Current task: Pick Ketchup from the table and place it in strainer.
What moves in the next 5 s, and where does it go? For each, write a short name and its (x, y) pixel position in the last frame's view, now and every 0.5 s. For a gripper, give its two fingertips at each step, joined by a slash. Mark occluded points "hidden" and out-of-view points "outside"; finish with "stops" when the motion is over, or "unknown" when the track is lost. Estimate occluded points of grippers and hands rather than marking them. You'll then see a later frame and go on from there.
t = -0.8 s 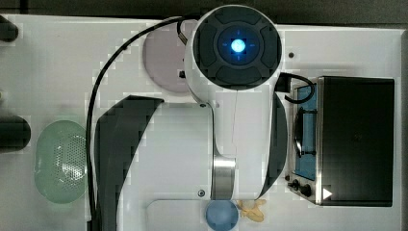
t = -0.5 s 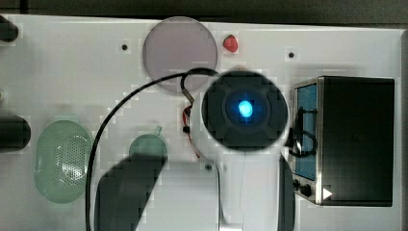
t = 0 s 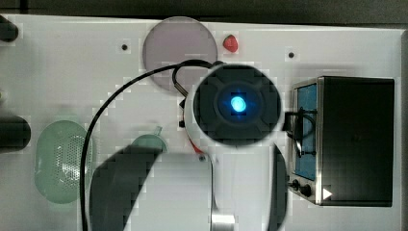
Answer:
red ketchup bottle: (198, 132) hidden (198, 132) (198, 132) (197, 129) (196, 123) (163, 116) (127, 114) (77, 143) (72, 153) (72, 155)
gripper: (228, 145)/(196, 116) (217, 134)/(186, 124) (217, 130)/(188, 131) (211, 134)/(184, 136) (206, 137)/(185, 139) (208, 129)/(189, 130) (197, 117)/(174, 118) (136, 126)/(110, 126) (77, 154)/(52, 153) (77, 163)/(46, 160) (88, 157)/(57, 151)

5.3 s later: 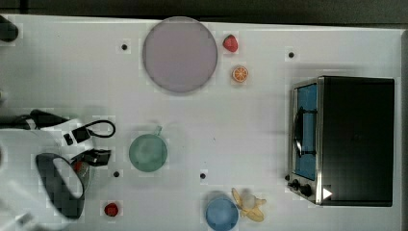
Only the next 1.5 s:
gripper: (104, 154)/(71, 143) (160, 128)/(123, 96) (261, 143)/(239, 102) (263, 149)/(241, 108)

